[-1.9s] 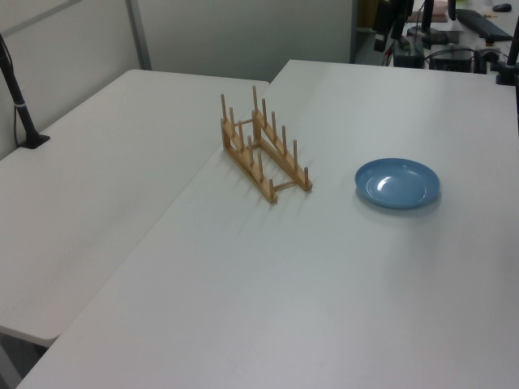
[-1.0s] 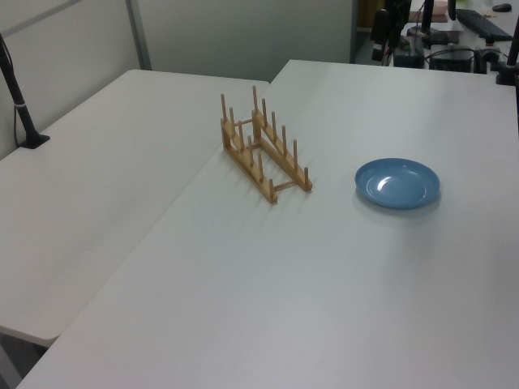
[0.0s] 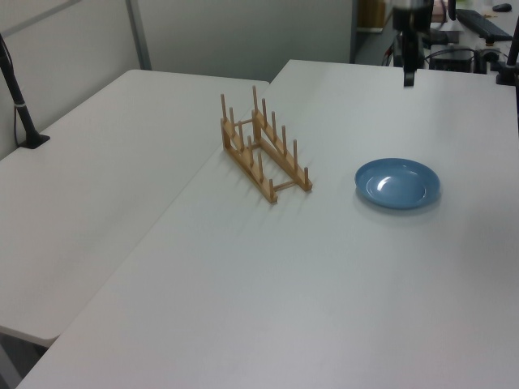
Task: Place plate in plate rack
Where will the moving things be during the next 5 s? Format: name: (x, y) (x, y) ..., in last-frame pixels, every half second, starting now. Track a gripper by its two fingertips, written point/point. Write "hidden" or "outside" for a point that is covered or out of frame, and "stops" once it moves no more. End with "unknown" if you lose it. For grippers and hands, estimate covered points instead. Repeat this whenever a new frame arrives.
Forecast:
blue plate: (397, 183) (397, 183) (397, 183) (383, 186) (371, 175) (358, 115) (308, 56) (272, 27) (257, 35) (252, 68) (251, 83)
gripper: (408, 69)/(408, 86) (405, 128)/(403, 146) (402, 156)/(398, 169) (397, 167)/(395, 169) (384, 155)/(383, 156) (373, 96)/(372, 96) (323, 28)/(323, 29) outside/(291, 0) (278, 8)/(277, 9) (273, 43)/(272, 45) (272, 58)/(271, 59)

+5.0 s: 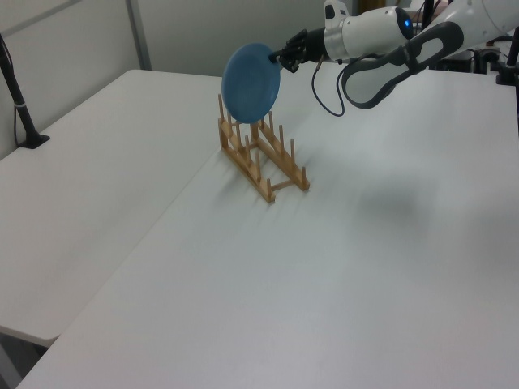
blue plate: (251, 83) (250, 71) (252, 66) (251, 76) (250, 81) (250, 78) (249, 74) (248, 79) (250, 93) (253, 102) (253, 102)
gripper: (272, 58)/(271, 59) (272, 45)/(272, 47) (275, 42)/(275, 43) (273, 48)/(273, 50) (273, 59)/(272, 60) (274, 54)/(274, 55) (273, 49)/(273, 50) (272, 56)/(272, 57) (272, 64)/(271, 66) (277, 57)/(269, 69) (287, 19)/(269, 36)

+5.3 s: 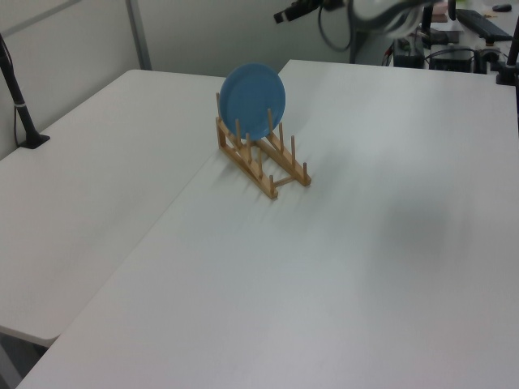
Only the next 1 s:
gripper: (293, 9)/(276, 20) (351, 11)/(344, 15) (450, 4)/(441, 6)

